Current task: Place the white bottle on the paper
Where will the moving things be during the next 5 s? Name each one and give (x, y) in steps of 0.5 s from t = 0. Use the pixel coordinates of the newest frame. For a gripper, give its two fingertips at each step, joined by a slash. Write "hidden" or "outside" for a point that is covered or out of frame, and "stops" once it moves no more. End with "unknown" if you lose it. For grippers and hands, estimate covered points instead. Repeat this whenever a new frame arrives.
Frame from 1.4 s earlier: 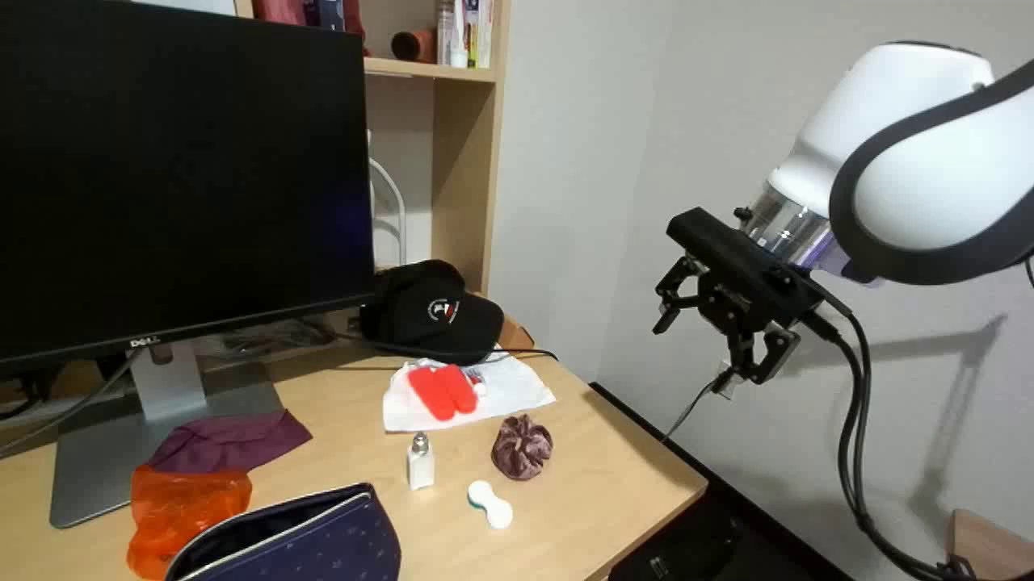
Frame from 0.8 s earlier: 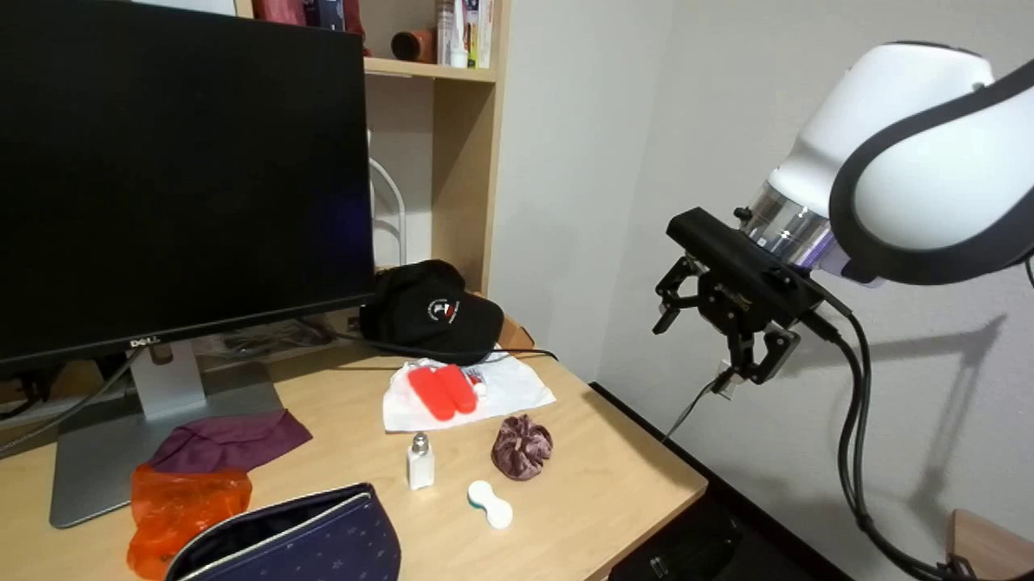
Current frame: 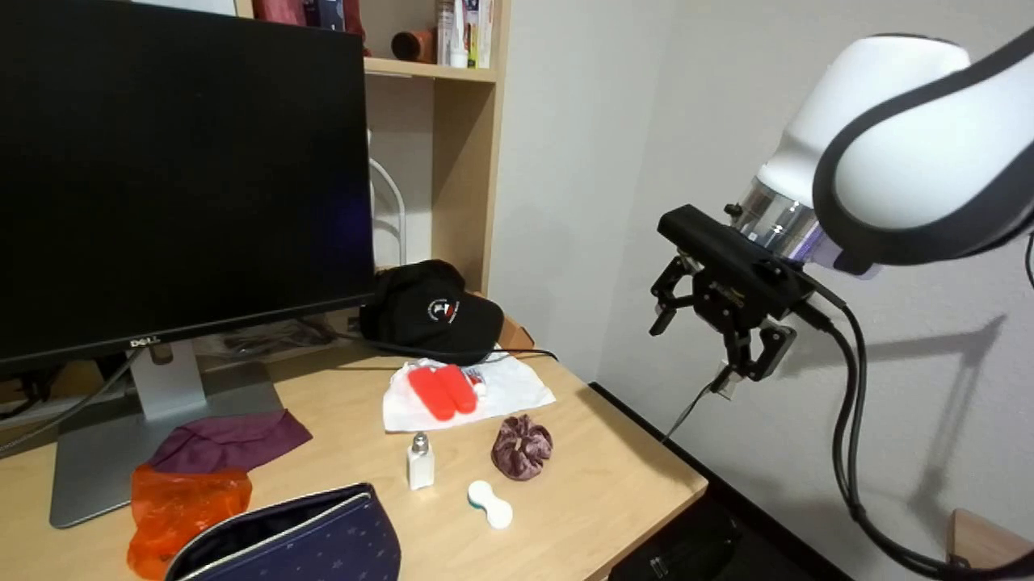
white bottle with silver cap: (420, 463) (420, 463) (420, 463) (420, 463) (420, 463) (420, 463) (420, 463) (420, 463) (420, 462) (423, 450) (425, 439)
gripper: (713, 387)/(659, 336) (630, 338)/(581, 299) (557, 321)/(513, 293) (550, 322)/(507, 295) (532, 341)/(488, 313) (495, 390)/(447, 359) (472, 441)/(423, 407) (457, 457)/(412, 420) (438, 451)/(410, 426) (423, 437)/(414, 429) (440, 427)/(426, 415)

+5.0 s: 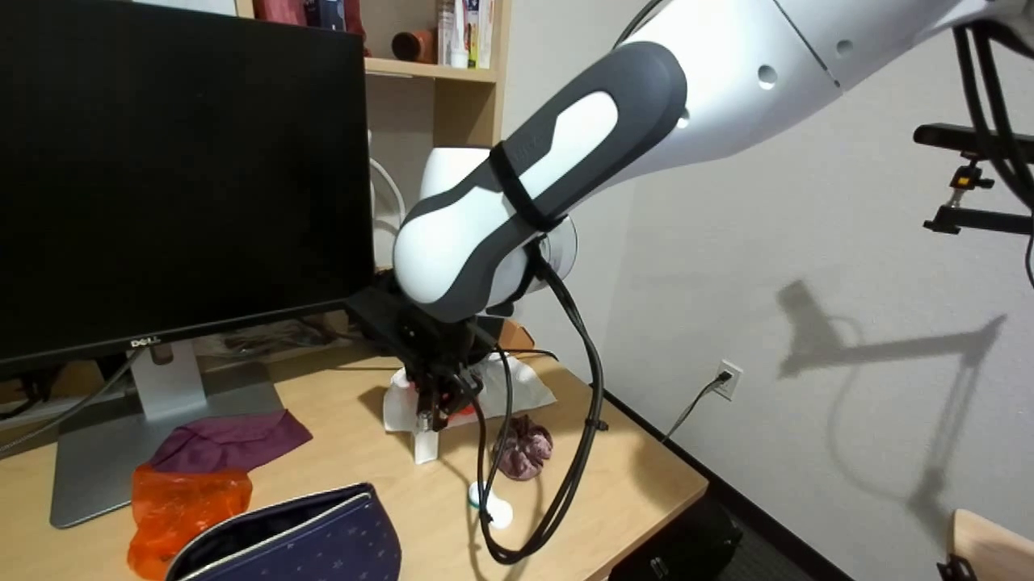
white bottle with silver cap: (425, 439) (425, 439) (425, 439) (425, 439) (433, 425) (453, 390) (483, 361) (511, 355) (520, 371) stops
gripper: (440, 427)/(426, 415) (449, 434)/(416, 404) (448, 429)/(408, 394) (439, 431)/(412, 409) (431, 425)/(421, 418) (448, 393)/(440, 385) (487, 350)/(480, 343) (523, 343)/(517, 336) (525, 362)/(519, 355) (528, 368)/(518, 358) (535, 354)/(513, 330)

